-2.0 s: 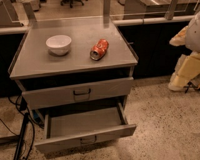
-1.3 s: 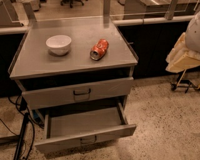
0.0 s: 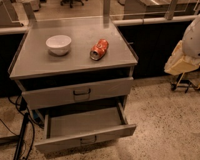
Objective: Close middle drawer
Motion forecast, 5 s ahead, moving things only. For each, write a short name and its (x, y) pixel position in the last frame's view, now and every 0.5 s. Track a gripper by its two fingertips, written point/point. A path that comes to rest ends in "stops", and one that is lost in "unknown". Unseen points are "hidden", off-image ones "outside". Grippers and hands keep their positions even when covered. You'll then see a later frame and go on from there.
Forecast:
robot gripper: (165, 67)/(166, 71) (161, 90)/(162, 94) (154, 112)/(155, 116) (153, 115)/(153, 119) (145, 123)/(145, 126) (139, 129)/(139, 132) (139, 131)/(139, 134) (133, 133)/(133, 136) (129, 135)/(129, 138) (126, 137)/(126, 139) (124, 136)/(124, 139)

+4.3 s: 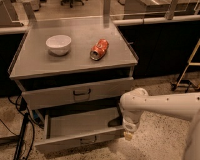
gray drawer with metal handle: (85, 126) (85, 126) (85, 126) (85, 126) (85, 126) (85, 126) (85, 126) (84, 118) (83, 115) stops
robot gripper: (127, 137)/(127, 140) (125, 136)/(125, 139) (122, 135)/(122, 138) (120, 134)/(120, 136) (120, 133)/(120, 136) (119, 133)/(119, 135) (119, 133)/(119, 135) (118, 124)/(116, 142) (117, 121)/(115, 145) (118, 126)/(117, 141) (119, 133)/(119, 136)

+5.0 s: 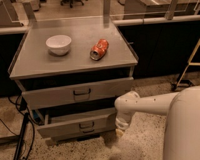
gray drawer with metal handle: (83, 115) (83, 115) (83, 115) (83, 115) (83, 115) (83, 115) (83, 115) (83, 115) (83, 112) (82, 109) (82, 109)
robot gripper: (119, 133)/(119, 136) (119, 133)/(119, 136) (120, 133)/(120, 136) (118, 128)/(118, 130) (116, 123)/(116, 126) (116, 122)/(116, 124) (116, 120)/(116, 123) (116, 120)/(116, 123) (115, 116)/(113, 127) (115, 112)/(109, 132) (115, 115)/(112, 129)

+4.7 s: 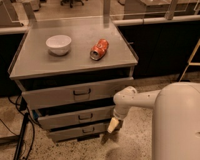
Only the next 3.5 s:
robot gripper: (115, 112)/(109, 132) (115, 117)/(113, 127) (115, 118)/(114, 123) (114, 117)/(114, 119) (113, 116)/(113, 119) (113, 116)/(113, 119) (113, 112)/(110, 123) (113, 109)/(107, 127)

